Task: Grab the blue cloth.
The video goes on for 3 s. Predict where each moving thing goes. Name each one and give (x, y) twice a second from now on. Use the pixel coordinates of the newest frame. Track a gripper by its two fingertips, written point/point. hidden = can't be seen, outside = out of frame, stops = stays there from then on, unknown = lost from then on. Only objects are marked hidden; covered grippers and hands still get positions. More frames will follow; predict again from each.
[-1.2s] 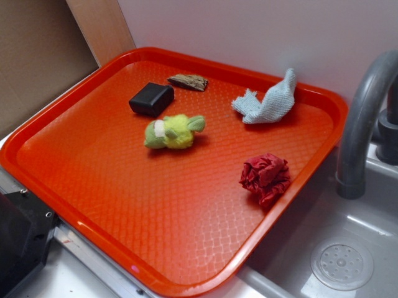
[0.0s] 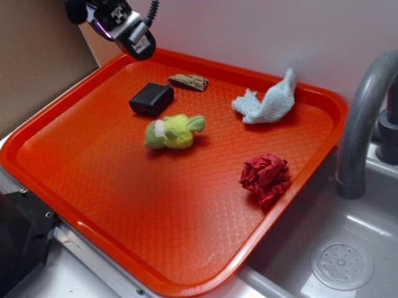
light blue cloth: (269, 104) (269, 104) (269, 104) (270, 107) (250, 108) (180, 91) (104, 34)
black robot gripper: (101, 30)/(127, 48) (163, 70)/(192, 90) (216, 97)/(248, 119) (258, 104)/(282, 119) (258, 100)/(271, 108) (195, 67)/(206, 74) (126, 0)/(138, 6)

